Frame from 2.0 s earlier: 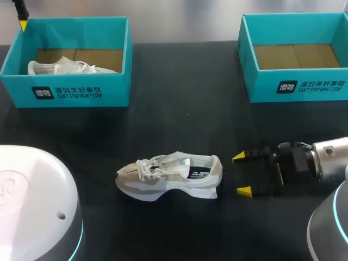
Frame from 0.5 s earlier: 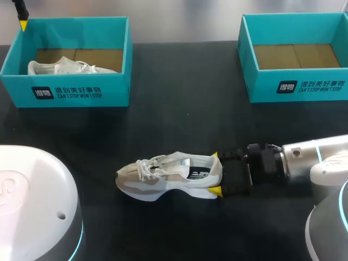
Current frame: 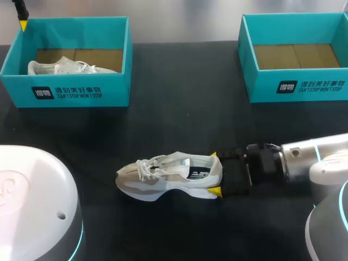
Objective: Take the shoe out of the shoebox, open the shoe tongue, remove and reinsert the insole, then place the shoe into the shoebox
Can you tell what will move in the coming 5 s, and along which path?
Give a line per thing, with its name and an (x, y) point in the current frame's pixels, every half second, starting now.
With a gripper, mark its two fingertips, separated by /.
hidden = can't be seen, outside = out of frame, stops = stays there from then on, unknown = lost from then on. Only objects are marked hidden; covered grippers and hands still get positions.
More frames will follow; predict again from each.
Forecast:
robot's left gripper: (20, 23)/outside (20, 23)/outside (20, 23)/outside (20, 23)/outside (20, 23)/outside (22, 25)/outside (31, 39)/outside (56, 52)/(25, 65) (68, 67)/(45, 84) (87, 80)/(80, 100) (89, 93)/(93, 113)
robot's right gripper: (206, 187)/(203, 160) (203, 187)/(200, 161) (198, 188)/(196, 161) (197, 188)/(196, 163) stops

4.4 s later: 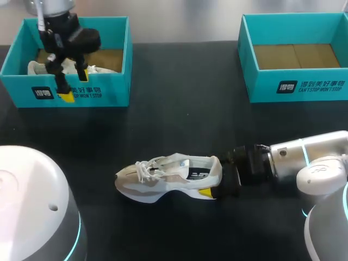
robot's left gripper: (82, 78)/(70, 97) (84, 82)/(84, 104) (106, 104)/(123, 120) (115, 109)/(137, 125) (133, 133)/(165, 140) (154, 146)/(187, 151) (167, 153)/(198, 159) (166, 159)/(196, 167) (161, 162)/(190, 169) (158, 162)/(185, 169) (163, 164)/(177, 167)

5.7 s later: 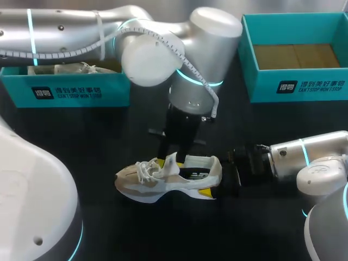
robot's left gripper: (162, 163)/(171, 165) (161, 161)/(163, 161) (138, 160)/(139, 160) (118, 164)/(119, 164) (111, 172)/(116, 171) (103, 166)/(117, 164) (104, 144)/(117, 145) (119, 122)/(128, 128) (144, 106)/(150, 122) (167, 121)/(166, 124) (172, 122)/(172, 122)

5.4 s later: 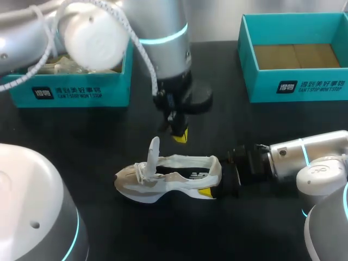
robot's left gripper: (181, 137)/(181, 137) (181, 149)/(181, 149) (187, 167)/(186, 168) (188, 173)/(188, 173) (186, 173)/(186, 174) (179, 179)/(179, 180) (179, 181)/(178, 186) (179, 177)/(177, 187) (178, 175)/(177, 184) (177, 172)/(176, 180) (178, 169)/(178, 171)

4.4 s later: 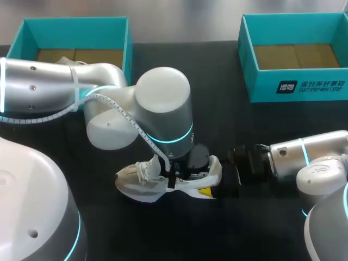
black and blue insole: (171, 177) (172, 176) (171, 173) (170, 170) (170, 168) (177, 165) (184, 164) (188, 165) stops
robot's left gripper: (178, 172)/(176, 180) (177, 170)/(177, 172) (175, 167)/(175, 168) (170, 166)/(170, 167) (172, 162)/(171, 163) (180, 156)/(180, 157) (194, 155)/(194, 156) (201, 151)/(201, 167) (197, 146)/(195, 177) (192, 151)/(196, 176) (195, 150)/(201, 172)

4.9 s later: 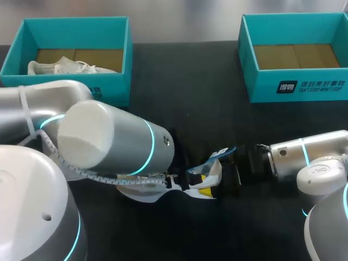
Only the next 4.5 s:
black and blue insole: (189, 165) (189, 165) (189, 165) (189, 165) (189, 165) (189, 164) (192, 160) (199, 154) (212, 143) (223, 128)
robot's left gripper: (195, 149)/(201, 173) (196, 151)/(202, 169) (199, 153)/(204, 168) (200, 153)/(205, 166) (203, 152)/(207, 163) (205, 155)/(205, 157) (208, 150)/(209, 152) (215, 142)/(215, 144) (229, 134)/(229, 135) (242, 114)/(242, 116)

